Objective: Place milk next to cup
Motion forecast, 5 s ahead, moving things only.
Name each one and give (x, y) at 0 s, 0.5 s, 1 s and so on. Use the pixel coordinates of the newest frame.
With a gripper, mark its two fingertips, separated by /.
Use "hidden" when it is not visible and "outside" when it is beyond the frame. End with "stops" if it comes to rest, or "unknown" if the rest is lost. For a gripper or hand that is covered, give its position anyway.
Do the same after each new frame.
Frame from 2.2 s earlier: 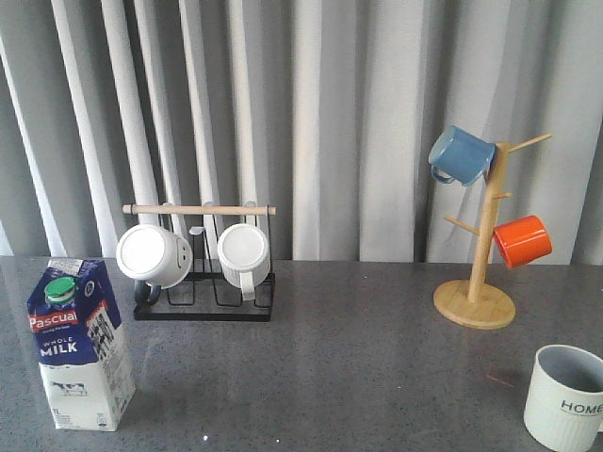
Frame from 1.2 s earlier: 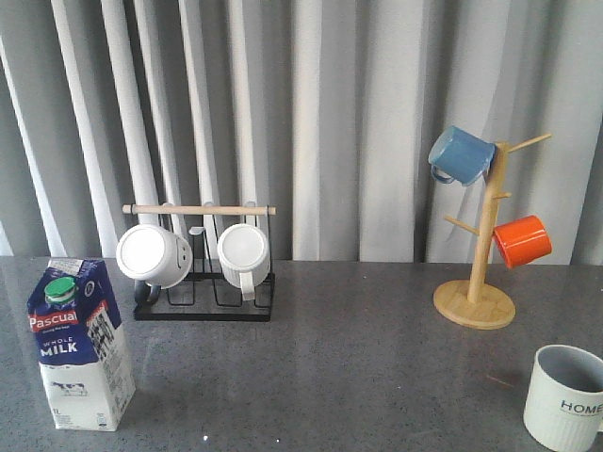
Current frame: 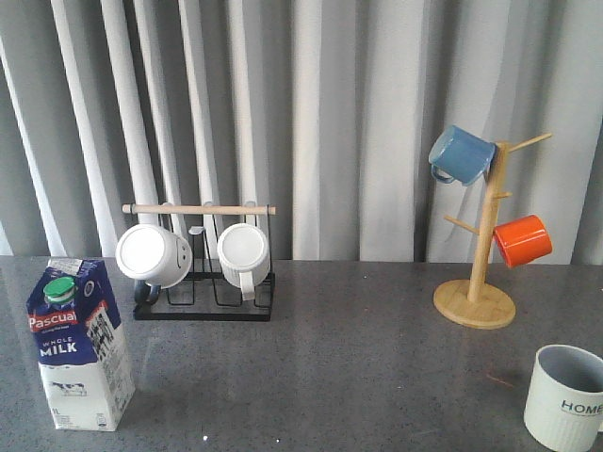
white HOME mug: (568, 398) (568, 398) (568, 398) (568, 398) (568, 398) (568, 398) (558, 395) (532, 387) (484, 380) (375, 382) (374, 390)
robot's right gripper: outside outside outside outside outside outside outside outside (523, 353)/(525, 353) (412, 370)/(414, 370) (410, 376)/(418, 376)

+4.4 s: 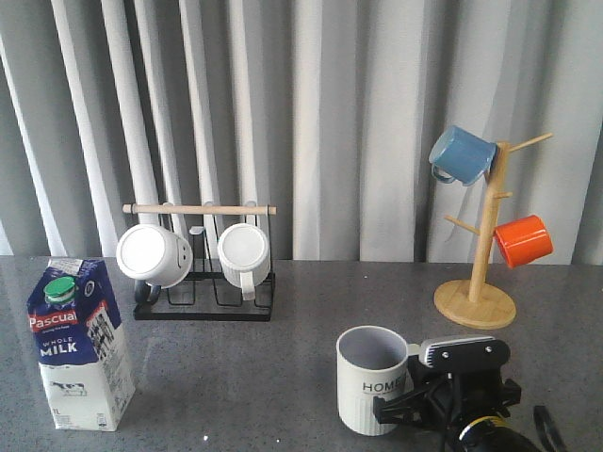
blue and white milk carton: (82, 346) (82, 346) (82, 346) (82, 346) (82, 346) (82, 346) (82, 346) (82, 346) (82, 346) (87, 339) (108, 306)
robot's left gripper: outside outside outside outside outside outside outside outside outside/(56, 244) (47, 294)/(104, 288) (81, 303)/(106, 300)
robot's right gripper: (417, 365)/(419, 365) (413, 376)/(418, 376) (404, 393)/(423, 390) (497, 344)/(520, 339) outside outside stops

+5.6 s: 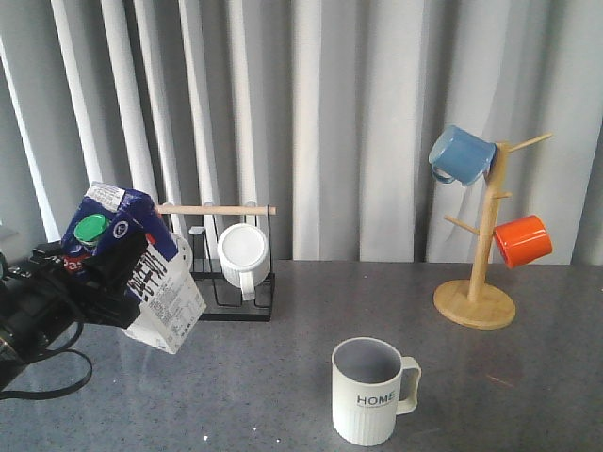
blue and white milk carton: (134, 266) (96, 255) (97, 266) (176, 298) (251, 325) (268, 349) (269, 349) (270, 349) (272, 350) stops
robot's left gripper: (124, 240)/(146, 248) (95, 255)/(119, 254) (42, 222)/(69, 213) (155, 250)/(187, 244) (248, 275)/(277, 272) (259, 309)/(287, 305) (271, 310)/(298, 308) (272, 309)/(299, 307) (270, 309)/(299, 307) (260, 314)/(317, 311) (254, 205)/(276, 201)

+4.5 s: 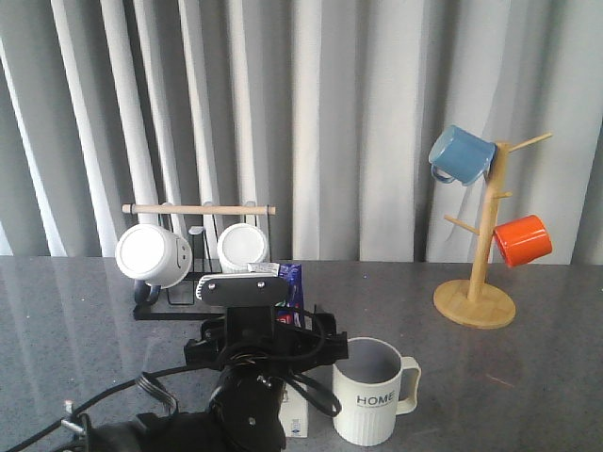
robot's left gripper: (260, 315)/(317, 312) (252, 209)/(279, 204) (267, 173)/(267, 173) (420, 192)/(420, 192) (205, 246)/(205, 246) (42, 366)/(42, 366) outside outside outside outside outside

